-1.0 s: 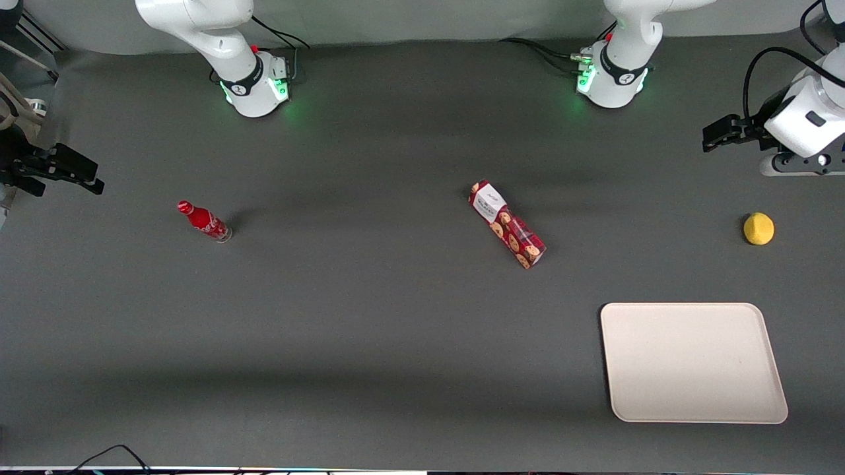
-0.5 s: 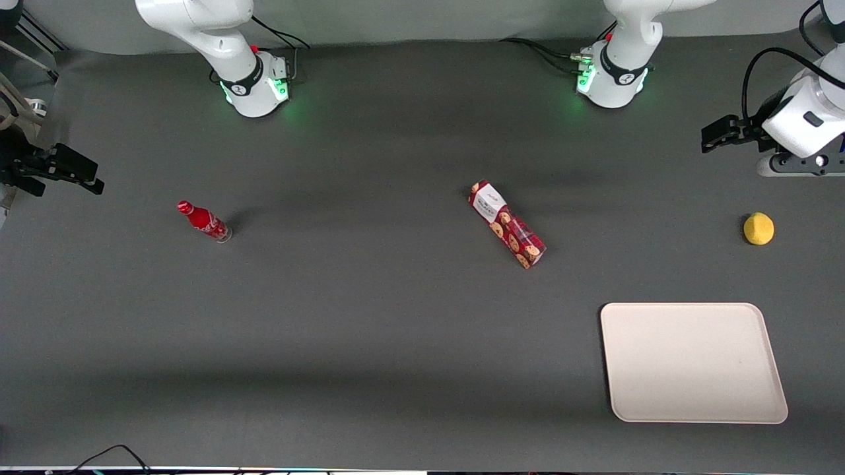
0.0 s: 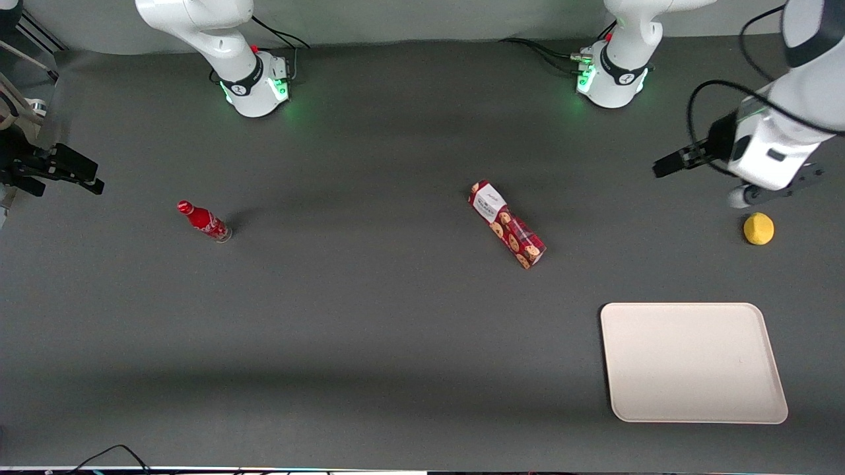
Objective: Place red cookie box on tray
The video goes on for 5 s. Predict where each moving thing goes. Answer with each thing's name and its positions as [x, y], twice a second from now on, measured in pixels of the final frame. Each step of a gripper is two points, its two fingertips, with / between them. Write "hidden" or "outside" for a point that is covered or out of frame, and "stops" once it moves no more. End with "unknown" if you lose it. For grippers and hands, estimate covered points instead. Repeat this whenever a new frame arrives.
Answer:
red cookie box: [507, 226] [507, 226] [507, 226] [507, 226] [512, 223] [553, 243] [618, 263] [740, 279] [781, 320] [778, 340] [775, 344]
gripper: [655, 173]/[699, 157] [542, 222]/[572, 195] [511, 242]/[537, 217] [502, 234]/[527, 213] [506, 228]/[517, 218] [526, 241]/[532, 236] [606, 270]/[613, 265] [732, 279]/[742, 277] [776, 324]/[786, 325] [773, 342]/[782, 344] [761, 346]/[795, 350]

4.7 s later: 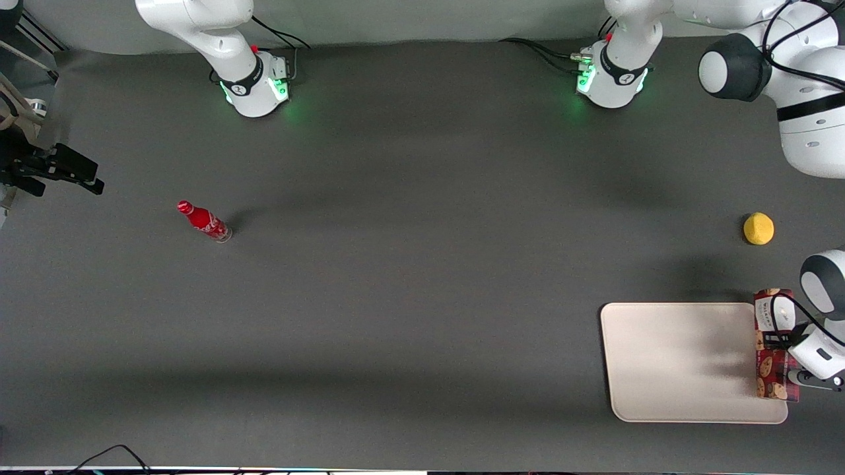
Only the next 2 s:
gripper: [769, 345]/[782, 346] [764, 337]/[810, 342] [817, 290]/outside [779, 206]/[836, 204] [725, 157]/[776, 157]

